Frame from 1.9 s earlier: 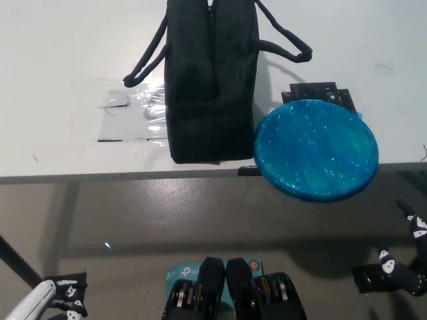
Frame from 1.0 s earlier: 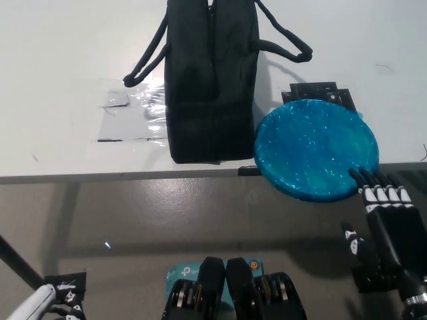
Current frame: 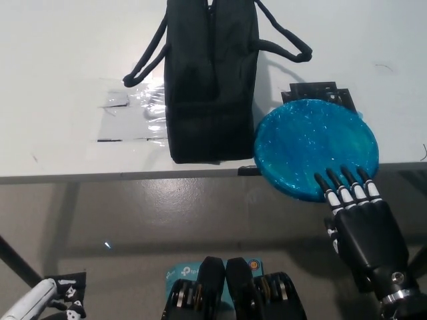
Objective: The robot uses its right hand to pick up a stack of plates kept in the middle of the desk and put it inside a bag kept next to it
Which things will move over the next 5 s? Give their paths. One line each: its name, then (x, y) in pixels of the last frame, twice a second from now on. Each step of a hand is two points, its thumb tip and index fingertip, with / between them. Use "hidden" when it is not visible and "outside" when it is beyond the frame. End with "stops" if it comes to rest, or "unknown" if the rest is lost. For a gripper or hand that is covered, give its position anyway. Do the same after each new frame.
blue plastic-wrapped stack of plates: (316, 151) (318, 149) (313, 135) (313, 131) (319, 122) (326, 113) (339, 103) (370, 86) (392, 85) (384, 80) (376, 54)
left robot hand: (83, 315)/(80, 292) (80, 313)/(76, 289) (83, 311)/(85, 284) (85, 310)/(88, 283) (86, 311)/(90, 287) (86, 314)/(90, 290) (85, 315)/(89, 291) (84, 315)/(84, 293) (81, 316)/(78, 295) (80, 317)/(75, 297) (79, 319)/(75, 300)
right robot hand: (327, 219)/(317, 175) (330, 197)/(321, 161) (320, 179)/(307, 153) (318, 176)/(304, 150) (314, 161)/(304, 136) (314, 147)/(309, 122) (337, 126)/(333, 102) (389, 96)/(383, 74) (422, 80)/(421, 64) (422, 49)/(426, 38) (399, 18)/(412, 14)

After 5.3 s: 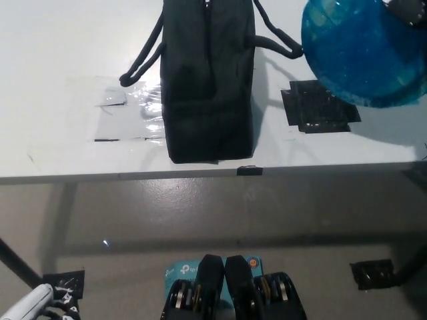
blue plastic-wrapped stack of plates: (372, 35) (367, 0) (379, 0) (284, 5) (282, 0) (282, 0) (274, 5) (265, 11) (252, 11) (229, 5) (236, 23)
left robot hand: (79, 319)/(75, 301) (79, 319)/(75, 301) (79, 319)/(76, 304) (81, 319)/(84, 304) (83, 319)/(87, 306) (86, 319)/(90, 308) (88, 319)/(93, 309) (91, 319)/(96, 312) (95, 319)/(101, 319) (100, 319)/(105, 319) (104, 319)/(111, 319)

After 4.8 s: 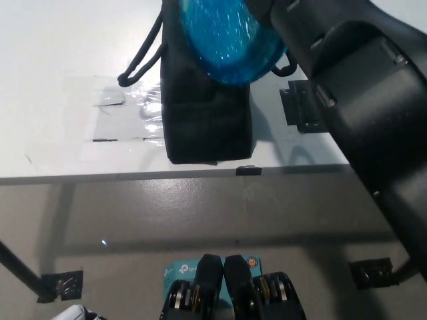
blue plastic-wrapped stack of plates: (236, 15) (238, 35) (223, 39) (227, 38) (231, 45) (227, 56) (228, 59) (231, 60) (213, 73) (207, 79) (206, 77)
black fabric bag: (207, 74) (207, 75) (202, 75) (208, 76) (211, 78) (203, 80) (206, 81) (209, 81) (198, 89) (194, 93) (194, 92)
left robot hand: (102, 319)/(109, 319) (108, 319)/(115, 319) (121, 319)/(130, 319) (123, 319)/(131, 318) (121, 319)/(128, 313) (121, 319)/(129, 311) (124, 319)/(132, 309) (127, 319)/(135, 313) (131, 319)/(139, 313) (130, 319)/(138, 319) (128, 319)/(136, 319)
right robot hand: outside outside outside outside outside (221, 0)/(245, 7) (221, 0)/(245, 9) (222, 0)/(247, 11) (200, 8)/(228, 19) (176, 35)/(215, 17) (171, 36)/(213, 7)

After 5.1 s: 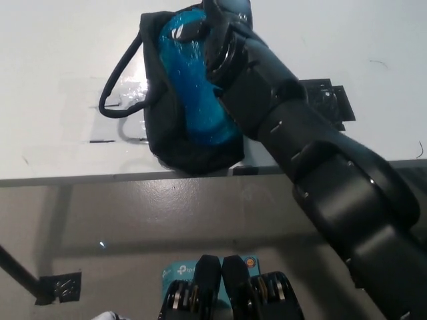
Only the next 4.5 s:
blue plastic-wrapped stack of plates: (206, 77) (236, 68) (243, 66) stops
black fabric bag: (194, 92) (206, 85) stops
right robot hand: (169, 36)/(212, 5) outside outside (304, 58)/(351, 22) (375, 200)/(411, 139) (408, 292)/(426, 266) (406, 306)/(423, 284) (407, 302)/(419, 285) (409, 301)/(421, 286) (408, 295)/(420, 293)

